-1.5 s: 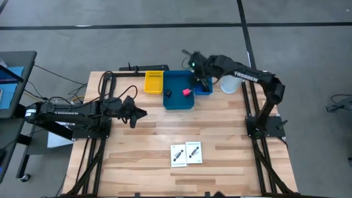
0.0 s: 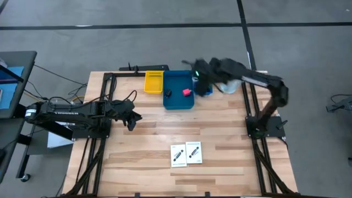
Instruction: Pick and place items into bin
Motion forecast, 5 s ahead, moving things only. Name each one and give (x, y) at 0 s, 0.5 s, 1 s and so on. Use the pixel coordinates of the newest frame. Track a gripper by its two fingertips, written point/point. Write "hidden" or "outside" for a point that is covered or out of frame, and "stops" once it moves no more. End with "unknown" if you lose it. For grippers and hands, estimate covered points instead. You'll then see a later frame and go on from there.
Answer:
robot's left gripper: (141, 116)/(142, 118) (141, 116)/(142, 118) (141, 116)/(142, 118) (149, 114)/(149, 116) (147, 117)/(147, 119) (149, 129)/(148, 131) (156, 140)/(155, 143) (163, 150)/(163, 152) (165, 153)/(165, 155) (165, 152)/(165, 155) (174, 159)/(173, 161)
robot's right gripper: (201, 79)/(204, 75) (201, 113)/(204, 109) (194, 140)/(196, 135) (195, 143)/(196, 139) (195, 144)/(197, 140) (206, 149)/(208, 145) (209, 152)/(211, 148) (210, 153)/(210, 149) (209, 153)/(209, 149) (205, 152)/(204, 148) (195, 153)/(195, 149)

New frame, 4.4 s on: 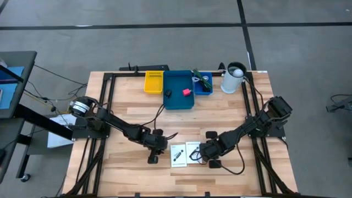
flat white box: (178, 156) (182, 157) (185, 158) stops
robot's left gripper: (164, 151)/(163, 153) (173, 159)/(172, 161) (177, 158)/(176, 160) (175, 159)/(174, 162) (175, 158)/(174, 160) (178, 150)/(177, 152) (184, 146)/(182, 148) (187, 146)/(185, 147) (190, 145)/(186, 149) stops
robot's right gripper: (207, 152)/(206, 148) (197, 153)/(197, 149) (194, 154)/(194, 150) (195, 155)/(195, 150) stops

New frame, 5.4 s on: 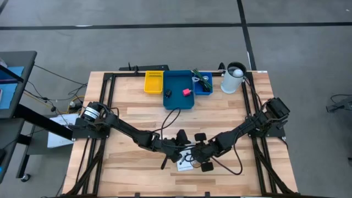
flat white box: (193, 153) (193, 153) (192, 152) (189, 148) (186, 143) (180, 131) (163, 102) hidden hidden hidden hidden
robot's left gripper: (191, 143)/(187, 147) (190, 145)/(186, 149) (190, 146)/(186, 150) (191, 150)/(188, 152) (191, 148)/(190, 149) (179, 131)/(178, 131) (152, 98)/(153, 99) (152, 83)/(154, 84) (150, 80)/(152, 81) (153, 80)/(155, 82) (152, 82)/(156, 85)
robot's right gripper: (196, 157)/(195, 152) (196, 157)/(195, 152) (195, 157)/(194, 153) (195, 158)/(194, 153) (195, 157)/(194, 152) (194, 155)/(194, 150) (194, 152)/(193, 148) (189, 150)/(189, 146) (186, 148)/(186, 144) stops

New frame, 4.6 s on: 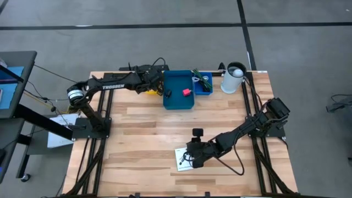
robot's left gripper: (153, 80)/(156, 82) (151, 84)/(155, 88) (153, 113)/(154, 118) (166, 135)/(165, 141) (167, 144)/(167, 150) (172, 155)/(172, 161) (171, 155)/(171, 161) (173, 155)/(174, 160) stops
robot's right gripper: (186, 149)/(186, 144) (187, 149)/(187, 145) (192, 149)/(192, 145) (198, 157)/(198, 152) (200, 157)/(200, 152) (199, 160)/(199, 156) (198, 161)/(198, 156) (195, 157)/(195, 152) (193, 158)/(193, 154) (189, 161)/(189, 157) (190, 164)/(189, 160)

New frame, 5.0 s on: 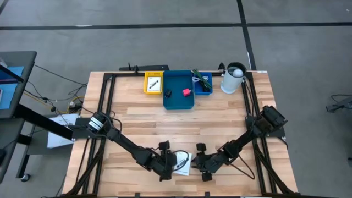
flat white box: (182, 163) (183, 164) (183, 164) (180, 162) (177, 160) (176, 159) (179, 161) (181, 162) (181, 161) (181, 162) (179, 165)
robot's left gripper: (176, 155)/(177, 161) (177, 154)/(178, 160) (184, 152)/(184, 158) (189, 146)/(190, 152) (166, 147)/(167, 152) (166, 151)/(167, 156) (172, 153)/(173, 158) (175, 151)/(175, 156) (177, 149)/(177, 154) (179, 148)/(180, 153) (185, 152)/(185, 158)

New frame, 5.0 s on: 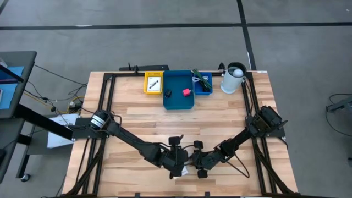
flat white box: (179, 165) (178, 166) (178, 166) (179, 166) (180, 166) (182, 166) (180, 166) (177, 166) (174, 167) (170, 169) (168, 167)
robot's left gripper: (185, 152)/(185, 158) (164, 155)/(165, 160) (165, 160)/(167, 165) (172, 157)/(173, 162) (173, 157)/(173, 162) (178, 155)/(179, 160) (181, 155)/(182, 161) (177, 157)/(178, 162) (166, 159)/(167, 164) (160, 161)/(161, 166) (158, 154)/(159, 159)

